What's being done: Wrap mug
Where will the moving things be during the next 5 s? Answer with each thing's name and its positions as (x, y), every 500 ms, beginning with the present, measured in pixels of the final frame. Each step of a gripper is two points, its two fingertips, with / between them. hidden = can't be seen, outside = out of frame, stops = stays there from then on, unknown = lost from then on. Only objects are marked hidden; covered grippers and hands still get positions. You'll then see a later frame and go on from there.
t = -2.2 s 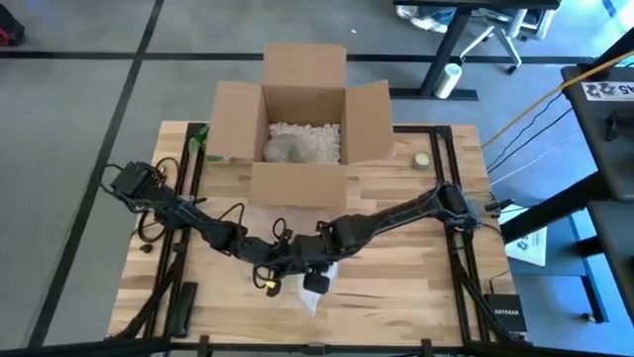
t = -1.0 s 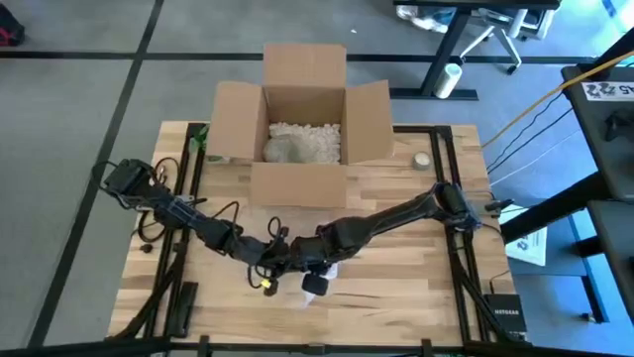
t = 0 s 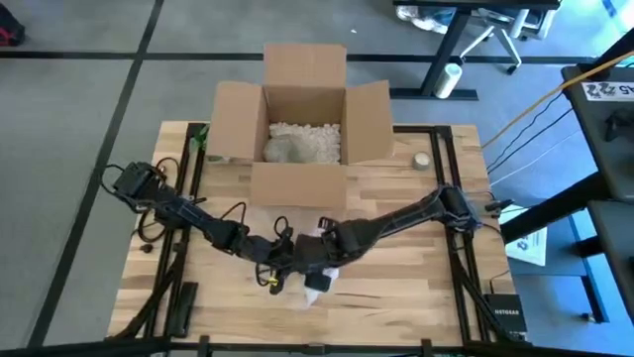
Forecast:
left gripper: (313, 265)/(312, 262) (313, 265)/(312, 262) (313, 263)/(312, 260) (313, 262)/(312, 259) (315, 261)/(314, 258) (315, 261)/(314, 258) (314, 263)/(313, 260) (314, 263)/(313, 260) (314, 263)/(313, 260) (310, 265)/(309, 262) (296, 270)/(295, 267)

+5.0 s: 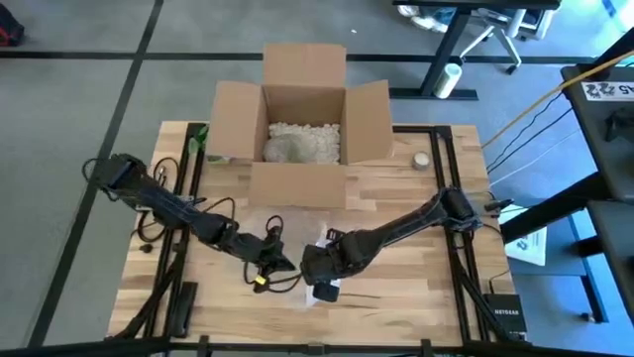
left gripper: (296, 270)/(295, 267) (270, 260)/(269, 257) (254, 248)/(253, 245) (250, 243)/(249, 238) (247, 237)/(246, 228) (241, 231)/(240, 224) (236, 233)/(235, 230) (250, 247)/(249, 244) (264, 258)/(263, 255) (275, 255)/(274, 252) (278, 256)/(277, 253)

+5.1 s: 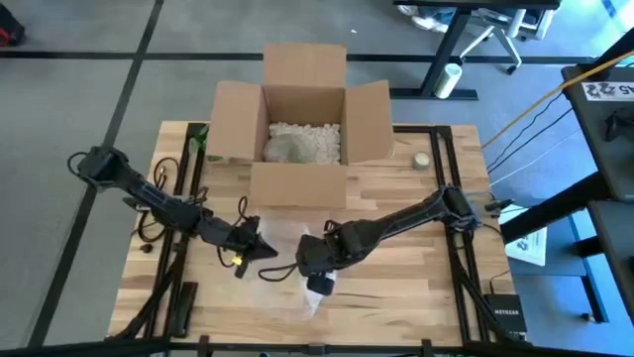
left gripper: (278, 256)/(277, 253) (262, 238)/(261, 235) (251, 245)/(250, 242) (231, 225)/(230, 222) (226, 228)/(225, 225) (229, 237)/(228, 234) (247, 249)/(246, 246) (269, 252)/(268, 249) (276, 251)/(275, 248) (277, 253)/(276, 250) (277, 257)/(276, 254)
right gripper: (312, 268)/(313, 262) (321, 272)/(322, 267) (369, 271)/(371, 268) (364, 273)/(365, 270) (359, 270)/(360, 268) (357, 271)/(358, 269) (356, 272)/(357, 270) (354, 272)/(355, 269) (336, 266)/(337, 263) (304, 263)/(304, 255) (287, 264)/(286, 250)

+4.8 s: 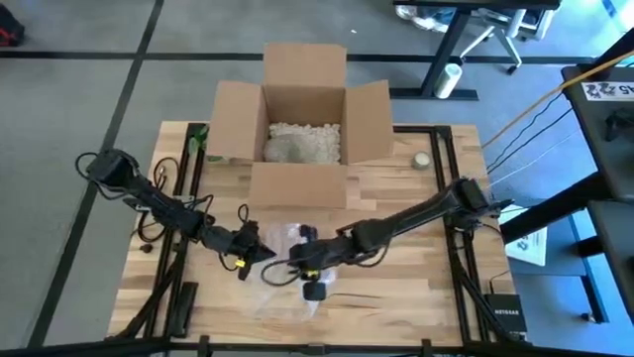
left gripper: (276, 256)/(275, 253) (277, 258)/(276, 255) (278, 259)/(277, 256) (279, 261)/(278, 258) (280, 261)/(279, 258) (278, 260)/(277, 257) (268, 251)/(267, 249) (243, 235)/(242, 232) (233, 239)/(232, 236) (237, 249)/(236, 246) (264, 258)/(263, 255)
right gripper: (288, 264)/(287, 250) (285, 264)/(284, 250) (282, 265)/(280, 249) (279, 266)/(276, 249) (283, 264)/(280, 247) (280, 261)/(278, 251) stops

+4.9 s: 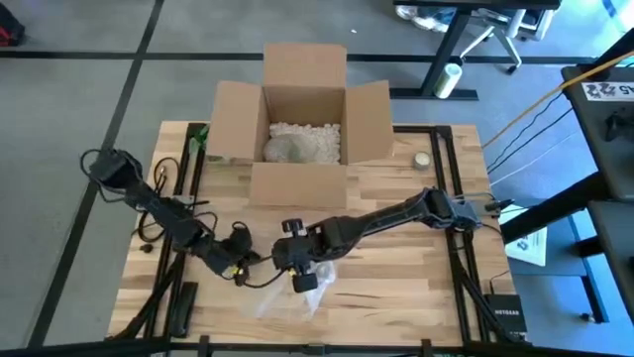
left gripper: (262, 259)/(261, 256) (275, 256)/(274, 253) (276, 257)/(275, 254) (277, 257)/(276, 254) (274, 255)/(273, 252) (266, 247)/(266, 244) (268, 253)/(267, 250) (271, 258)/(270, 255) (274, 262)/(273, 259) stops
right gripper: (278, 260)/(277, 256) (280, 262)/(279, 257) (276, 261)/(274, 252) (271, 260)/(269, 247) (268, 260)/(265, 244) (267, 260)/(265, 244) (267, 257)/(265, 247) (272, 255)/(271, 250) (289, 259)/(288, 255) (299, 265)/(298, 261) (292, 266)/(291, 262)

